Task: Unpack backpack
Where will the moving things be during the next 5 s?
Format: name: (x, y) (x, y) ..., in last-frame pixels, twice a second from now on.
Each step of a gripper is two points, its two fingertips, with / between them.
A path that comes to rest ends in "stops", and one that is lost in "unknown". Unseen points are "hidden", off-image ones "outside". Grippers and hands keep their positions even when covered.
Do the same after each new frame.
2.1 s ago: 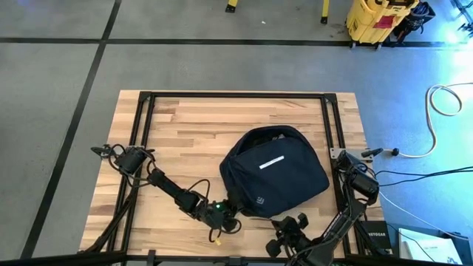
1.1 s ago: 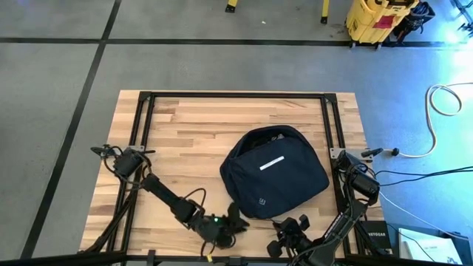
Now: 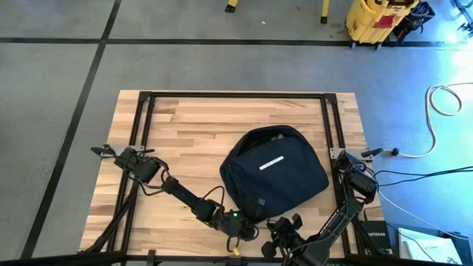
navy blue backpack: (274, 171) (274, 172) (273, 174) (272, 175) (268, 179) (262, 180) (257, 180) (252, 179) (247, 178) stops
robot's left gripper: (268, 211)/(266, 217) (267, 215)/(267, 215) (265, 214)/(265, 214) (261, 216)/(261, 216) (250, 215)/(250, 215) (233, 206)/(233, 206) (219, 196)/(219, 196) (210, 188)/(210, 188) (199, 176)/(199, 176) (198, 177)/(198, 178) (205, 186)/(206, 195)
robot's right gripper: (267, 224)/(267, 224) (267, 224)/(267, 224) (277, 225)/(277, 225) (283, 223)/(283, 223) (286, 224)/(286, 224) stops

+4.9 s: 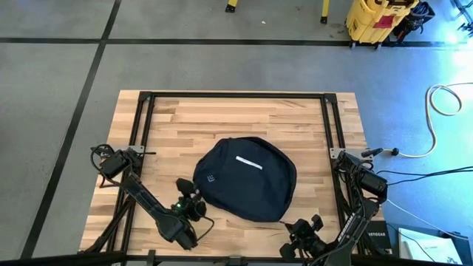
robot's left gripper: (201, 182)/(203, 190) (235, 211)/(235, 225) (264, 219)/(260, 232) (274, 221)/(271, 231) (273, 218)/(271, 221) (272, 216)/(271, 218) (269, 220)/(269, 220) (267, 224)/(267, 224) (264, 228)/(264, 228) (261, 232)/(261, 232) (261, 232)/(261, 232)
robot's right gripper: (286, 225)/(286, 225) (286, 226)/(286, 226) (284, 226)/(284, 226) (284, 226)/(284, 226) (284, 226)/(284, 226) (284, 226)/(284, 226) (286, 223)/(286, 223) (291, 216)/(291, 216) (294, 204)/(294, 204) (296, 187)/(296, 187) (303, 174)/(303, 174)

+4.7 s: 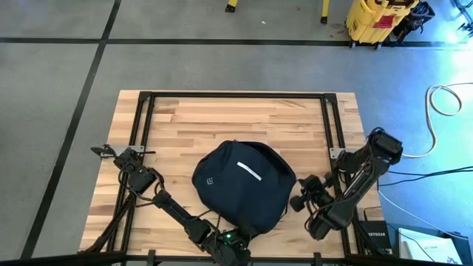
navy blue backpack: (244, 185) (242, 184) (239, 183) (234, 174) (228, 163) (222, 152) stops
robot's left gripper: (261, 232)/(261, 232) (262, 232)/(262, 232) (257, 229)/(257, 229) (245, 218)/(245, 218) (222, 198)/(222, 198) (206, 176)/(206, 176) (204, 178)/(205, 182) (214, 183)/(215, 197) (248, 172)/(251, 186) (252, 168)/(256, 177) (252, 165)/(255, 171)
robot's right gripper: (300, 180)/(300, 180) (303, 168)/(303, 168) (291, 164)/(291, 164) (290, 166)/(290, 166) (270, 173)/(270, 173) (256, 172)/(256, 172) (253, 172)/(255, 170) (252, 180)/(257, 172) (258, 188)/(262, 179) (270, 190)/(274, 180) (274, 190)/(276, 180)

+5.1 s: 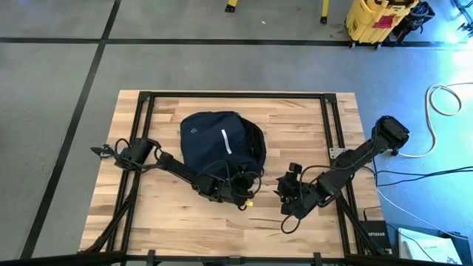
navy blue backpack: (222, 153) (221, 159) (220, 167) (220, 171) (220, 171) (220, 172) (220, 172) stops
robot's left gripper: (252, 163)/(255, 169) (250, 178)/(251, 178) (242, 199)/(242, 199) (234, 205)/(234, 205) (234, 206)/(234, 206) (235, 208)/(235, 208) (238, 208)/(238, 208) (238, 208)/(238, 208) (238, 208)/(238, 208) (238, 208)/(238, 208) (237, 214)/(237, 214)
robot's right gripper: (274, 190)/(276, 181) (273, 191)/(275, 182) (258, 205)/(259, 196) (243, 213)/(244, 204) (237, 211)/(239, 202) (240, 208)/(243, 200) (240, 209)/(242, 201) (241, 205)/(242, 205) (247, 201)/(247, 201) (252, 192)/(252, 192) (257, 183)/(257, 183)

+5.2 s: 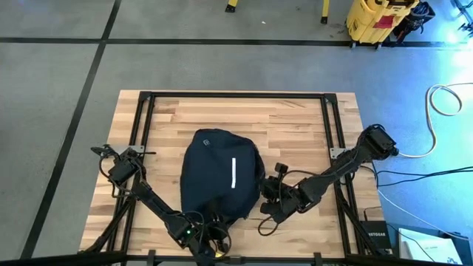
robot's left gripper: (236, 219)/(236, 219) (233, 226)/(233, 226) (232, 227)/(232, 227) (232, 227)/(232, 227) (232, 226)/(232, 226) (232, 218)/(234, 224) (220, 204)/(223, 214) (213, 191)/(213, 201) (197, 171)/(196, 181) (191, 166)/(189, 175) (193, 167)/(193, 168)
robot's right gripper: (258, 180)/(258, 180) (258, 169)/(258, 169) (256, 159)/(256, 159) (253, 149)/(253, 149) (251, 145)/(251, 145) (251, 150)/(253, 144) (255, 181)/(256, 168) (271, 185)/(270, 172) (294, 167)/(292, 156) (298, 171)/(294, 159) (297, 169)/(296, 165)

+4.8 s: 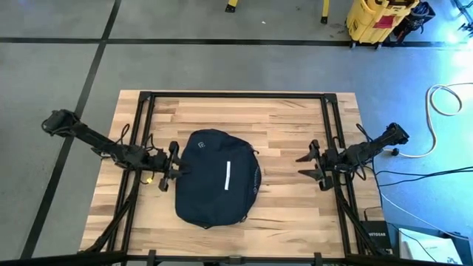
robot's left gripper: (193, 168)/(191, 173) (194, 166)/(194, 166) (195, 163)/(195, 163) (191, 160)/(191, 160) (184, 159)/(184, 159) stops
robot's right gripper: (298, 172)/(295, 162) (296, 167)/(296, 167) (293, 163)/(293, 163) (293, 160)/(293, 160) (292, 155)/(292, 155) stops

